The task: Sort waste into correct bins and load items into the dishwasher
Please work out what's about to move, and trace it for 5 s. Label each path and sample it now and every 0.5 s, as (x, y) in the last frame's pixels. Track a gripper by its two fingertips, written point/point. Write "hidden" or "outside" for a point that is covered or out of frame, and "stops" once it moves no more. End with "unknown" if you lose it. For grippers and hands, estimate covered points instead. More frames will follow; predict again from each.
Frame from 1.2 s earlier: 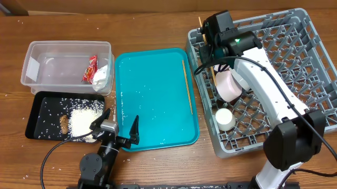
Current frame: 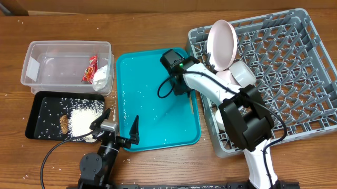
wooden chopstick: (189, 88) (181, 88) (200, 71) hidden hidden hidden hidden hidden hidden hidden hidden
robot's right gripper: (186, 88)/(189, 87) (181, 90)/(181, 90) (200, 54)/(200, 54) (196, 65)/(213, 60) (167, 81)/(199, 65) (196, 83)/(232, 68) (217, 71)/(247, 63) (231, 109)/(257, 102) (230, 111)/(255, 104) stops

